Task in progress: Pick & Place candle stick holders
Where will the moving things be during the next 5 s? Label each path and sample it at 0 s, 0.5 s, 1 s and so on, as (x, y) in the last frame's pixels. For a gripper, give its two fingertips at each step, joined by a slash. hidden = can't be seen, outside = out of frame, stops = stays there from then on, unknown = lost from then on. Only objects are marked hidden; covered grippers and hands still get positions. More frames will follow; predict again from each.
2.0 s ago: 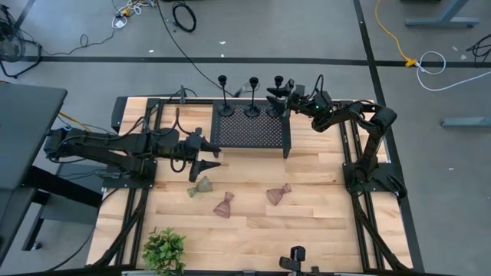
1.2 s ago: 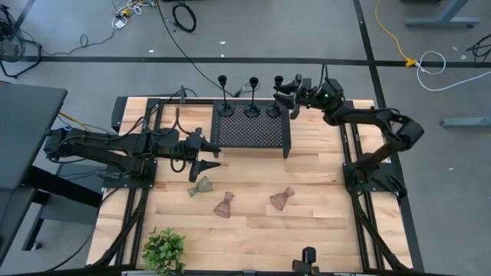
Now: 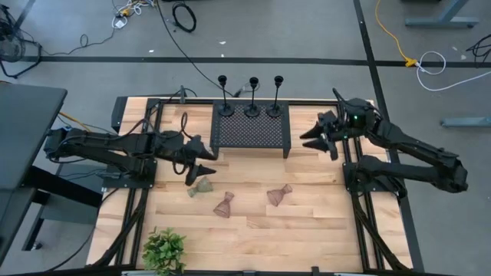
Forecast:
robot's left gripper: (217, 160)/(217, 172) (193, 176)/(196, 185) (187, 186)/(191, 196) (197, 188)/(188, 197) (205, 187)/(195, 188) (211, 198)/(201, 197) (201, 196)/(190, 192) (202, 189)/(192, 184) (203, 191)/(193, 188) (202, 188)/(194, 188) (213, 193)/(206, 196)
robot's right gripper: (302, 144)/(300, 138) (300, 157)/(298, 150) (299, 159)/(297, 151) (299, 161)/(297, 153) (299, 161)/(297, 153) (298, 160)/(297, 153) (297, 156)/(296, 149) (298, 162)/(296, 155) stops

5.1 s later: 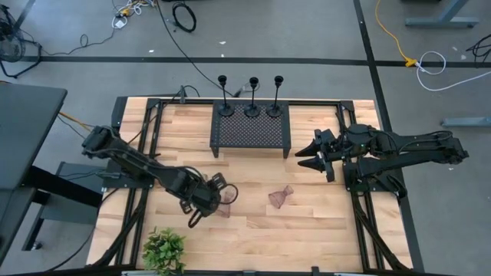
green glass candlestick holder: (204, 185) (215, 173) (215, 151) (218, 140) (219, 131) (231, 131) (245, 132) stops
robot's left gripper: (217, 193)/(210, 197) (226, 171)/(223, 180) (225, 142)/(223, 152) (225, 129)/(226, 139) (220, 118)/(223, 126) (232, 118)/(235, 126) (251, 121)/(253, 128) (253, 120)/(256, 128) (253, 117)/(257, 128) (253, 116)/(257, 126) (251, 111)/(255, 121)

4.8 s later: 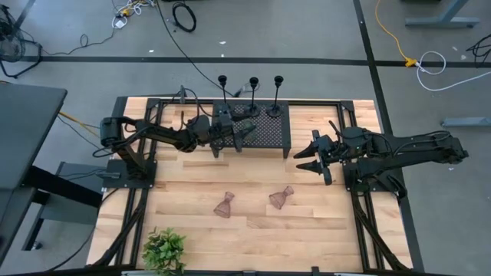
pink glass candlestick holder: (224, 205) (224, 205) (224, 205) (224, 205) (224, 205) (224, 206) (222, 211) (215, 214) (223, 217) (238, 208) (251, 180)
robot's left gripper: (253, 115)/(256, 125) (244, 113)/(249, 122) (228, 163)/(232, 168) (216, 195)/(221, 198) (220, 205)/(225, 206) (224, 200)/(231, 203) (221, 207)/(228, 209) (215, 210)/(219, 214) (224, 210)/(227, 214) (244, 207)/(245, 213) (258, 171)/(258, 179)
robot's right gripper: (295, 166)/(293, 158) (295, 166)/(294, 158) (295, 166)/(294, 158) (296, 167)/(294, 159) (296, 169)/(294, 160) (297, 170)/(295, 161) (298, 175)/(296, 166) (299, 176)/(296, 167) (299, 175)/(297, 167) (297, 175)/(295, 167) (284, 172)/(282, 163)

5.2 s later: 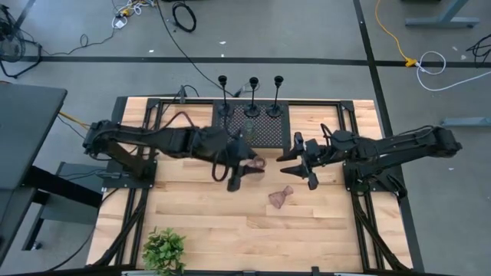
pink glass candlestick holder: (256, 169) (261, 159) (262, 154) (262, 152) (262, 150) (262, 150) (262, 147) (266, 145) (279, 138) (284, 134) (281, 133)
robot's left gripper: (264, 162)/(263, 170) (269, 149)/(268, 156) (270, 146)/(269, 153) (270, 146)/(269, 153) (270, 144)/(269, 151) (270, 145)/(269, 152) (270, 141)/(268, 154) (250, 127)/(250, 141) (232, 124)/(234, 137) (230, 131)/(233, 143) (230, 133)/(233, 145)
robot's right gripper: (279, 171)/(277, 161) (274, 163)/(273, 153) (268, 163)/(267, 149) (263, 157)/(262, 139) (249, 156)/(249, 137) (246, 156)/(247, 139) (246, 155)/(247, 139) (255, 151)/(258, 136) (271, 142)/(277, 131) (272, 134)/(279, 125) (268, 132)/(275, 124)

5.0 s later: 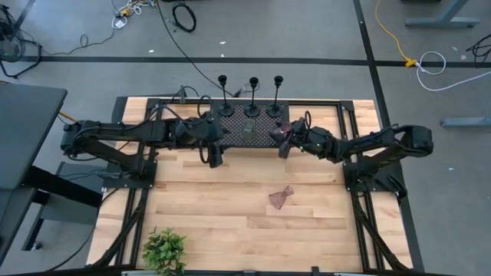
robot's right gripper: (268, 132)/(275, 124) (263, 132)/(269, 123) (263, 133)/(270, 124) (263, 134)/(270, 123) (263, 133)/(270, 121) (269, 128)/(276, 113) (279, 162)/(279, 146) (289, 200)/(287, 187) (289, 201)/(288, 188) stops

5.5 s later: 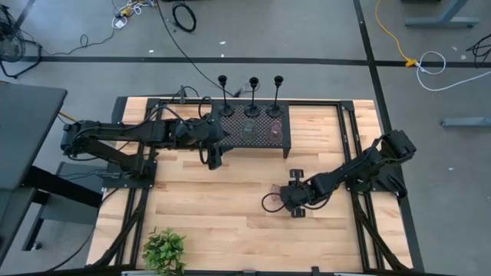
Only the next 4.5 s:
pink glass candlestick holder: (282, 192) (284, 180) (272, 173) (254, 159) (249, 165) (247, 170) (240, 175) (234, 177) (230, 181) (231, 182)
robot's left gripper: (230, 136)/(232, 147) (231, 140)/(232, 151) (233, 149)/(233, 161) (235, 158)/(234, 168) (236, 163)/(234, 172) (233, 158)/(233, 166) (232, 163)/(231, 171) (231, 168)/(230, 175) (225, 172)/(226, 178) (230, 179)/(230, 186)
robot's right gripper: (287, 197)/(287, 191) (289, 182)/(289, 176) (280, 170)/(278, 165) (262, 150)/(260, 147) (257, 155)/(255, 153) (255, 161)/(253, 159) (248, 165)/(246, 163) (239, 171)/(236, 169) (237, 171)/(234, 169) (237, 168)/(234, 166)

